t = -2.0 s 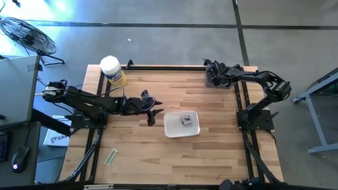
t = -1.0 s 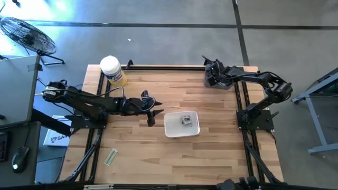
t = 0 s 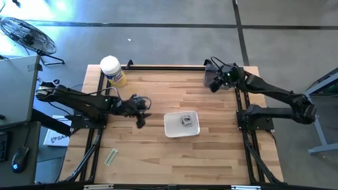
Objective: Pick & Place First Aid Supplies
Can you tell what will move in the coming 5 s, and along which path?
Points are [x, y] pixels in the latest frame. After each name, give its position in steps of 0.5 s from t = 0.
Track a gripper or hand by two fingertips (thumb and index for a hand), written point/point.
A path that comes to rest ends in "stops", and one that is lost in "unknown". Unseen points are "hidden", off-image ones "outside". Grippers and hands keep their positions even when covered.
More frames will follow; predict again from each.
wrapped adhesive bandage: [111, 157] [111, 157] [111, 157] [111, 157] hidden hidden [123, 146] [148, 120] [162, 108] [169, 103] [170, 102]
robot's left gripper: [151, 108]/[153, 113] [128, 143]/[131, 147] [112, 153]/[116, 156] [110, 149]/[114, 152] [110, 148]/[112, 150] [112, 146]/[113, 147] [127, 139]/[127, 139] [148, 112]/[148, 112] [162, 98]/[162, 98] [169, 96]/[169, 96] [169, 93]/[169, 93]
robot's right gripper: [212, 77]/[215, 74] [207, 76]/[210, 74] [207, 77]/[210, 74] [207, 77]/[210, 74] [207, 77]/[210, 74] [207, 77]/[210, 75] [205, 80]/[208, 77] [183, 109]/[183, 105] [171, 109]/[171, 104] [169, 103]/[169, 98] [169, 98]/[169, 98]

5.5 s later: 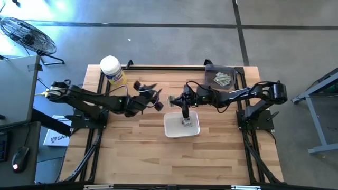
wrapped adhesive bandage: [172, 101] hidden hidden [221, 79] stops
robot's left gripper: [158, 85]/[163, 89] [146, 85]/[151, 90] [144, 87]/[150, 92] [144, 86]/[150, 90] [138, 87]/[143, 91] [135, 87]/[141, 91] [134, 87]/[140, 91] [133, 88]/[139, 92] [157, 99]/[160, 105] [170, 112]/[170, 120] [170, 105]/[170, 112]
robot's right gripper: [169, 102]/[169, 102] [196, 84]/[196, 84] [220, 76]/[220, 76] [226, 74]/[226, 74] [221, 74]/[221, 74] [224, 75]/[225, 75] [223, 74]/[224, 75] [218, 63]/[220, 64] [201, 93]/[202, 92] [207, 110]/[207, 110] [214, 110]/[214, 110]

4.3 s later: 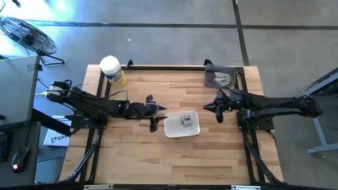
robot's left gripper: [166, 108]/[167, 115] [171, 110]/[172, 117] [168, 94]/[169, 100] [163, 88]/[165, 94] [146, 91]/[148, 97] [137, 100]/[137, 103] [131, 110]/[131, 110] [132, 116]/[132, 116] stops
robot's right gripper: [203, 107]/[203, 107] [212, 109]/[212, 109] [215, 111]/[215, 111] [212, 111]/[212, 111] [212, 109]/[212, 108] stops

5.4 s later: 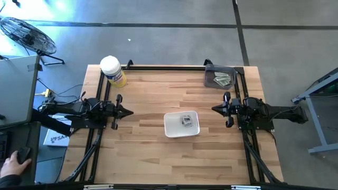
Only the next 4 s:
human hand: [31, 159]/[16, 151] [31, 163]/[20, 150] [31, 163]/[20, 151] [30, 163]/[18, 150] [30, 162]/[15, 149] [31, 163]/[23, 149] [31, 164]/[24, 149] stops

